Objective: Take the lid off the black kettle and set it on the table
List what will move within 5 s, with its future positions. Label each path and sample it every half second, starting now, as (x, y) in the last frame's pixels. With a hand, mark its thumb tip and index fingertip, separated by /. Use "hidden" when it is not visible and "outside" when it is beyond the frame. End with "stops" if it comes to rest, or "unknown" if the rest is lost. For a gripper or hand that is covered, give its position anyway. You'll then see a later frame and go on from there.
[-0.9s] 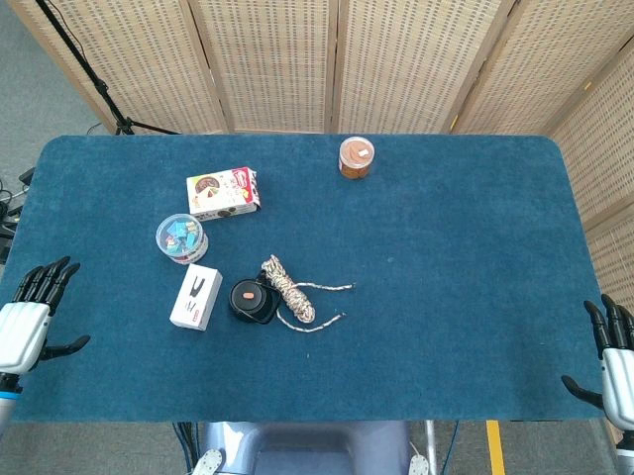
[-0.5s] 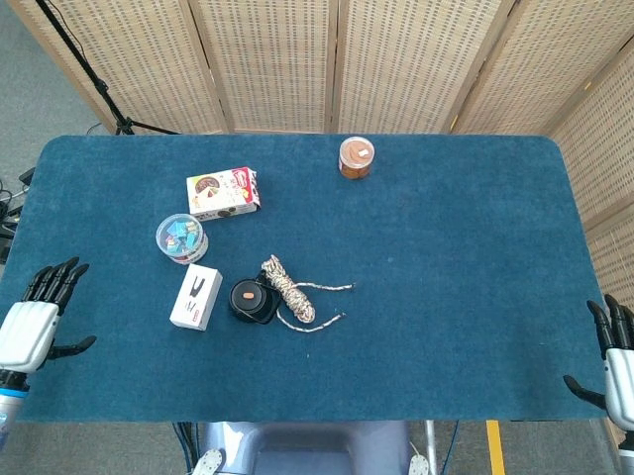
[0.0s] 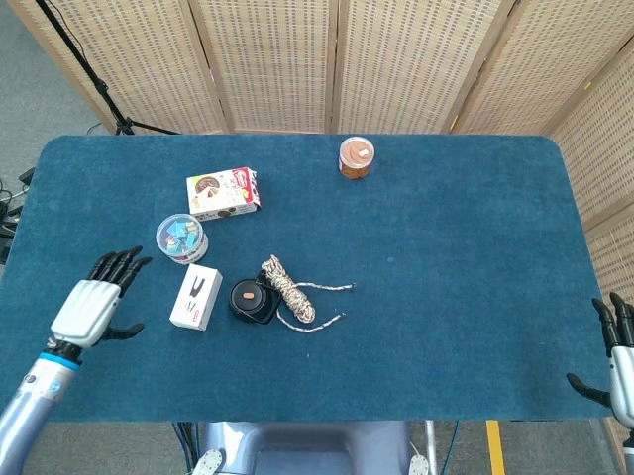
black kettle lid with orange knob: (249, 296) (249, 296) (249, 296) (249, 296) (249, 296) (249, 296) (249, 296) (248, 295) (240, 291) (221, 305) (200, 336)
left robot hand: (143, 326)/(151, 259) (204, 307)/(212, 282) (226, 306)/(232, 287) (236, 304)/(240, 290) (242, 302)/(247, 291) (245, 301)/(249, 292) (246, 301)/(249, 292) (243, 300)/(247, 291) (236, 297)/(240, 287) (218, 311)/(221, 301) (196, 342)/(201, 332)

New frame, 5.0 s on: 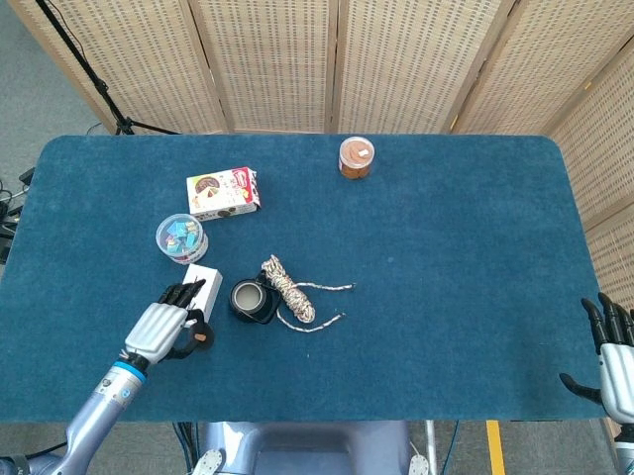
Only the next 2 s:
black kettle lid with orange knob: (200, 336) (216, 339) (222, 338) (215, 339) (215, 339)
left robot hand: (196, 342)/(201, 332) (211, 346)/(215, 335) (217, 344)/(222, 333) (201, 345)/(211, 321) (171, 325)/(181, 282)

